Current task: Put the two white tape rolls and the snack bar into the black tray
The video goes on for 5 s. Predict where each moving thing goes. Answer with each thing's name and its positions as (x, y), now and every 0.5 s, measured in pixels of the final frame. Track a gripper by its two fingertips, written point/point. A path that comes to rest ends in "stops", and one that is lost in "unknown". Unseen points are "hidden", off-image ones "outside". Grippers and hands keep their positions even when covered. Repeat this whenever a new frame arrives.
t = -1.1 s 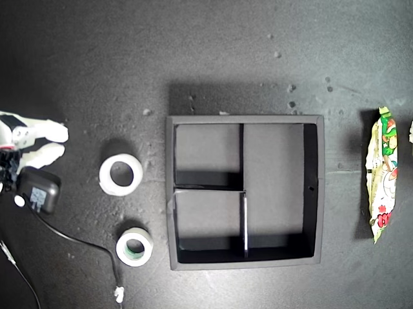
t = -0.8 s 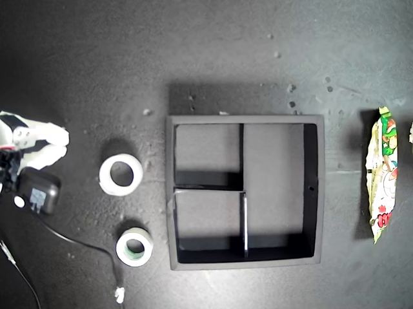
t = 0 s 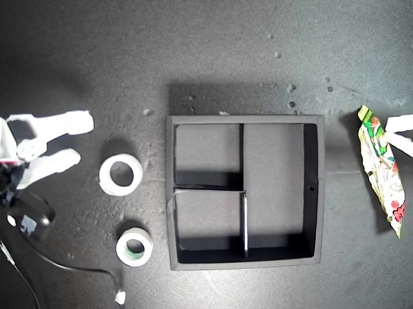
wide-holed white tape roll: (121, 174) (121, 174) (121, 174) (121, 174) (116, 172) (113, 172) (139, 178) (165, 184) (175, 183) (193, 163) (210, 154)
colourful wrapped snack bar: (382, 170) (382, 170) (382, 170) (382, 170) (382, 170) (382, 170) (384, 163) (387, 156) (382, 161) (337, 163) (302, 176)
robot's left gripper: (82, 157)/(90, 137) (97, 164)/(104, 139) (104, 200)/(116, 184) (109, 204)/(120, 190) (110, 185)/(118, 173) (111, 186)/(112, 184) (127, 188)/(129, 186) (160, 191)/(161, 190) (161, 193)/(163, 192) (183, 173)/(184, 171) (200, 176)/(207, 170)
robot's right gripper: (389, 135)/(389, 135) (396, 118)/(397, 117) (391, 95)/(391, 95) (387, 146)/(393, 121) (406, 206)/outside (402, 187)/(380, 175) (412, 174)/(387, 157) (395, 164)/(391, 160) (382, 158)/(381, 156) (321, 153)/(320, 153) (281, 172)/(280, 172)

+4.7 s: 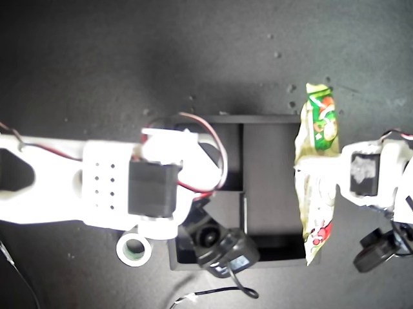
wide-holed white tape roll: (202, 156) (216, 153) stops
small white tape roll: (134, 247) (134, 247) (134, 247) (134, 247) (134, 247) (128, 242) (150, 234) (194, 230) (198, 225) (213, 229) (220, 229)
colourful wrapped snack bar: (317, 172) (292, 178) (261, 177) stops
robot's left gripper: (187, 172)/(189, 171) (190, 176)/(205, 161) (127, 211)/(141, 195) (116, 260)/(128, 248) (124, 268)/(136, 256) (122, 254)/(130, 246) (138, 241)/(140, 239) (185, 248)/(187, 247) (192, 258)/(212, 244) (160, 235)/(167, 229) (90, 165)/(90, 164)
robot's right gripper: (304, 162)/(303, 162) (281, 171)/(279, 171) (291, 147)/(261, 140) (367, 113)/(367, 111) (385, 117)/(385, 117) (380, 120)/(380, 119) (369, 142)/(369, 142) (368, 147)/(368, 146) (368, 147)/(368, 147) (368, 151)/(368, 151) (384, 144)/(384, 143)

